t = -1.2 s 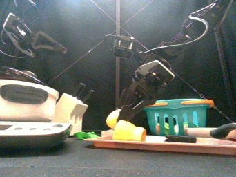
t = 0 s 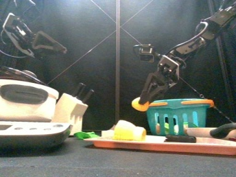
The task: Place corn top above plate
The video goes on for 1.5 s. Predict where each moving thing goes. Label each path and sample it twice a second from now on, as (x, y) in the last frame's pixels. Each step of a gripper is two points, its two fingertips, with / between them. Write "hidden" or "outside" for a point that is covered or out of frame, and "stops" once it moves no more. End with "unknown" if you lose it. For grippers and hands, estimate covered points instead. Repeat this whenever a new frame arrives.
yellow toy corn tip: (140, 104) (147, 115) (164, 128) (169, 131)
right gripper: (141, 103)/(145, 102) (148, 114)/(151, 112) (151, 122)/(148, 119) (152, 123)/(147, 120)

